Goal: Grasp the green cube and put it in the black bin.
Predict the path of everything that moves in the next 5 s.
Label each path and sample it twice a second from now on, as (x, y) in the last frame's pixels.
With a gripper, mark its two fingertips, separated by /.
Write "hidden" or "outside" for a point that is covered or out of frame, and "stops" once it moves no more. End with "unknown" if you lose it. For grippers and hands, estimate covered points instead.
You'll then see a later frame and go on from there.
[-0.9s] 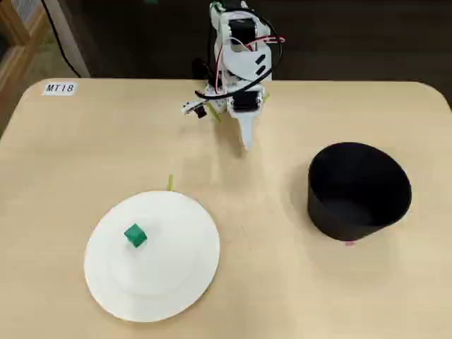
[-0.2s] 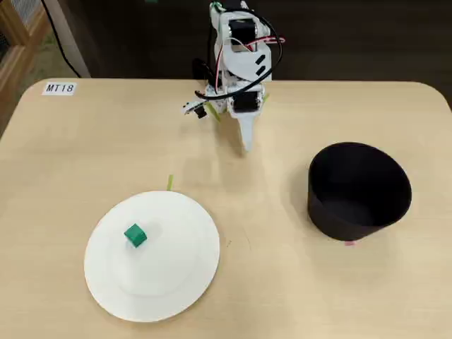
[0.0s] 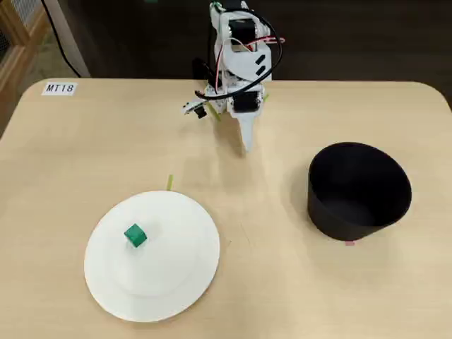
green cube: (136, 235) (136, 235) (136, 235) (136, 235) (136, 235) (136, 235) (136, 236) (136, 235) (133, 231) (191, 201) (351, 126)
white robot gripper: (248, 150)/(246, 146) (258, 121)/(257, 117) (230, 193)/(230, 188) (157, 191)/(161, 186) (133, 218)/(141, 210) (131, 229)/(143, 218) (128, 239)/(145, 225) (126, 246)/(145, 230) (124, 240)/(140, 225) (191, 212)/(195, 195) (367, 132)/(344, 119)

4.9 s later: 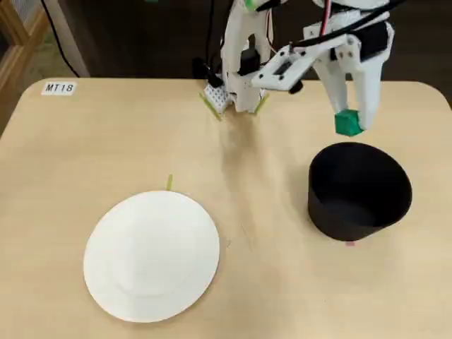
green cube: (349, 123) (358, 141) (368, 159) (365, 178) (351, 191) stops
white robot gripper: (365, 129)/(343, 116) (377, 145)/(352, 132) (388, 162)/(362, 148) (361, 166)/(343, 155) (286, 138)/(283, 133) (250, 115)/(249, 112) (248, 129)/(247, 125) (246, 142)/(245, 138) (244, 150)/(244, 145) stops

